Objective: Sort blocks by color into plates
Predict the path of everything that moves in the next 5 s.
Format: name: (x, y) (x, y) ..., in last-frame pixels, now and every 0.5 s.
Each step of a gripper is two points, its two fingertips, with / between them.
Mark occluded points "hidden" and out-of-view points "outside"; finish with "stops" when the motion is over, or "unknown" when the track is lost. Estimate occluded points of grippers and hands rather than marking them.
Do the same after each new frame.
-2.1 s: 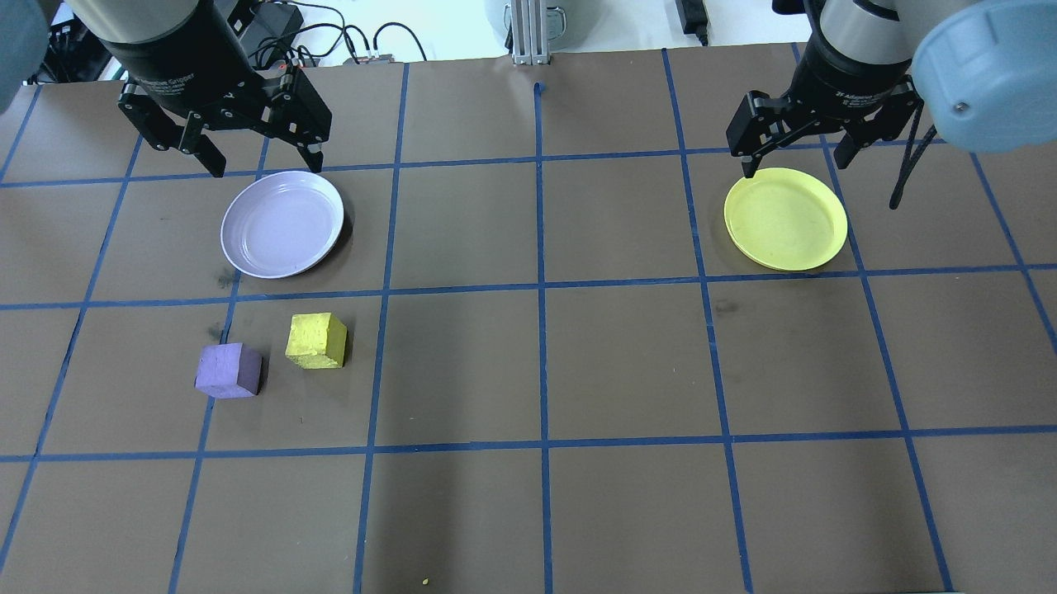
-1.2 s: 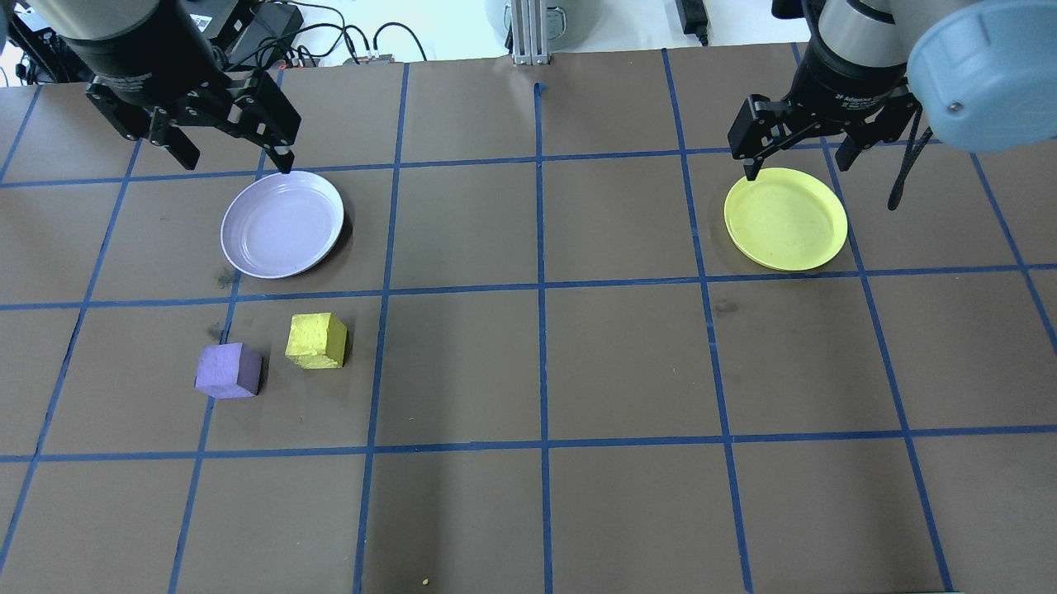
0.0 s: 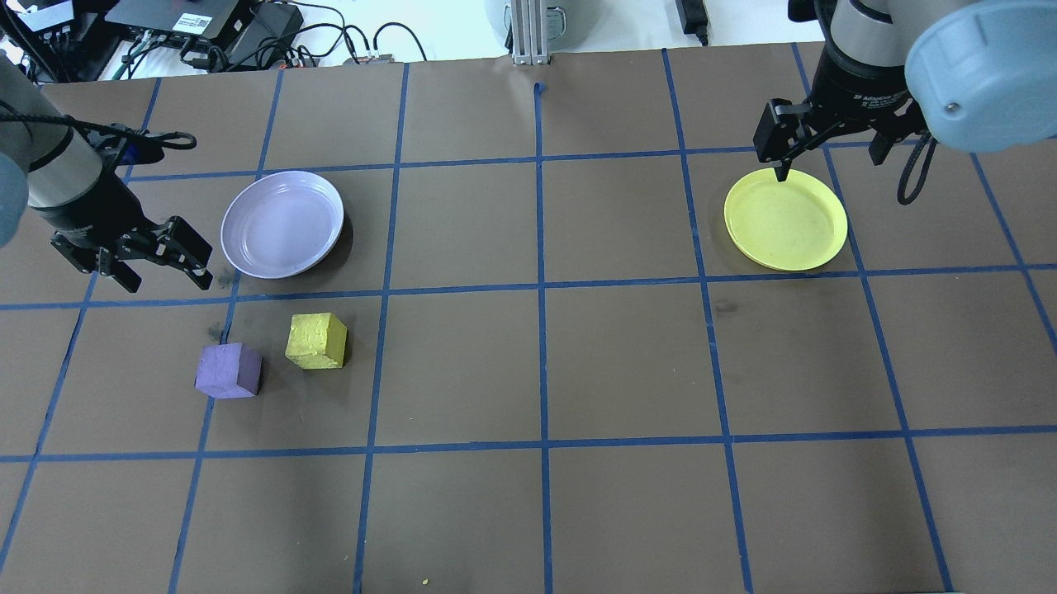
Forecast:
purple block: (230, 370) (230, 370) (230, 370) (230, 370) (229, 370) (226, 371) (223, 371) (204, 346) (209, 267) (244, 209) (265, 204)
robot's left gripper: (138, 285)/(205, 284) (180, 328)/(240, 326) (179, 346)/(239, 345) (185, 355)/(244, 353) (200, 364)/(246, 362) (224, 367)/(229, 367) (221, 367)/(224, 367) (201, 338)/(204, 338) (204, 248)/(208, 248) (248, 197)/(254, 198) (233, 190)/(285, 192)
robot's right gripper: (783, 174)/(872, 159) (799, 178)/(887, 155) stops

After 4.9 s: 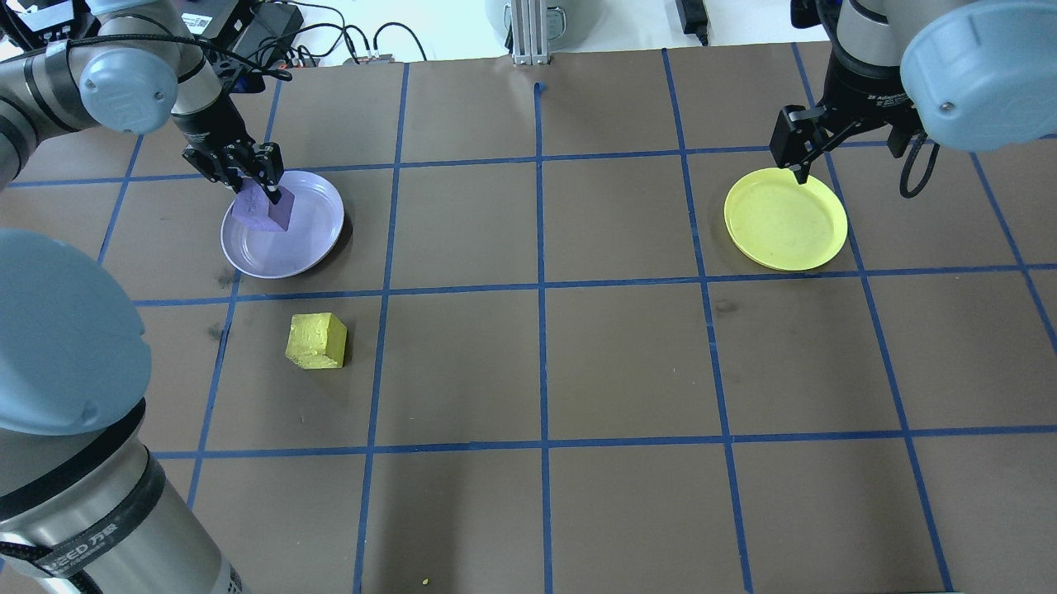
purple block: (263, 205) (286, 200) (286, 200) (286, 200) (286, 200) (286, 200) (286, 200) hidden hidden hidden hidden
yellow block: (317, 340) (317, 340) (317, 340) (317, 340) (317, 340) (317, 340) (317, 340) (347, 331) (400, 316) (511, 315) (560, 337)
robot's left gripper: (233, 191)/(285, 194) (228, 183)/(282, 185) (244, 202)/(300, 204) (275, 269)/(323, 281) (280, 302)/(331, 308) (288, 323)/(338, 326) (312, 344)/(327, 345) (320, 335)/(328, 336) (390, 318)/(396, 318) (513, 310)/(519, 309) (560, 337)/(565, 337)
robot's right gripper: (802, 177)/(891, 153) (802, 176)/(891, 153) (801, 177)/(891, 153) (800, 177)/(889, 154) (772, 177)/(858, 159) (727, 174)/(808, 164) stops

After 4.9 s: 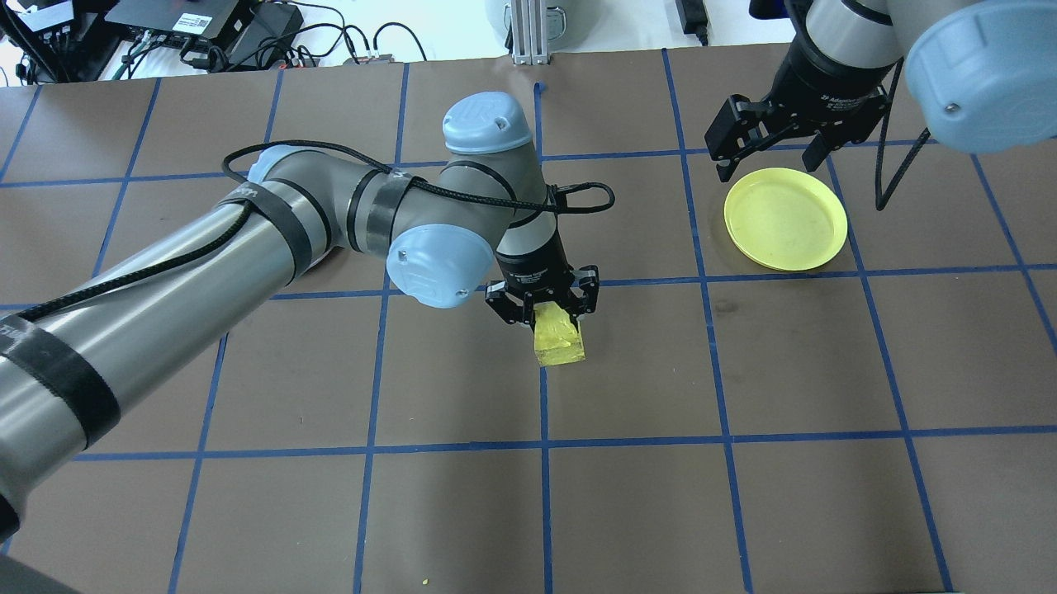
yellow block: (558, 335) (578, 355) (600, 363) (608, 362) stops
robot's left gripper: (557, 335)/(562, 335) (578, 356)/(581, 356) (596, 365)/(607, 364) (576, 365)/(639, 357) (561, 327)/(623, 315) (480, 267)/(543, 257) (344, 227)/(406, 223) (257, 170)/(333, 170) (226, 151)/(308, 153) (223, 151)/(306, 153) (216, 147)/(301, 150)
robot's right gripper: (724, 175)/(805, 166) (725, 175)/(806, 165) (724, 178)/(804, 169) (722, 180)/(802, 171) (723, 181)/(803, 172) (722, 183)/(801, 174) (699, 233)/(773, 222) (657, 290)/(726, 274) (607, 324)/(674, 308) (587, 344)/(649, 328) (585, 355)/(646, 340)

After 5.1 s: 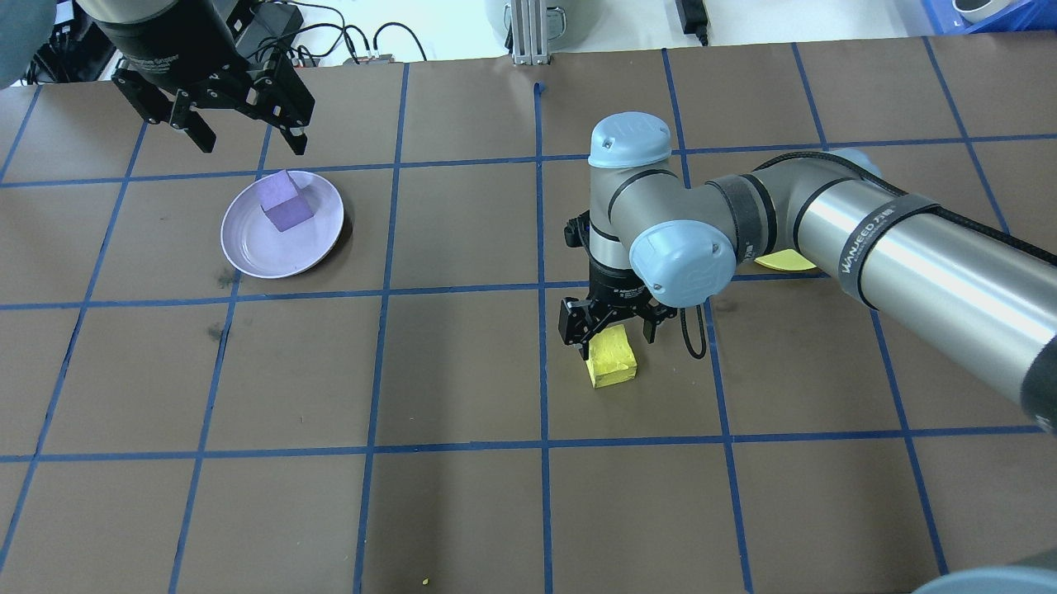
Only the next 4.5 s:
yellow block: (609, 356) (609, 356) (610, 356) (624, 315) (651, 250) (770, 199) (792, 197) (756, 208) stops
robot's left gripper: (213, 145)/(299, 148) (201, 139)/(290, 140) (193, 119)/(284, 120) (192, 113)/(283, 115) (203, 113)/(293, 113) (190, 137)/(283, 137) (186, 147)/(279, 146) stops
robot's right gripper: (584, 357)/(646, 341) (585, 368)/(645, 353) (613, 365)/(613, 365) (607, 337)/(607, 337) (647, 248)/(647, 248) (766, 199)/(766, 199) (764, 198)/(815, 187) (761, 204)/(822, 188) (783, 187)/(851, 168) (778, 184)/(856, 166)

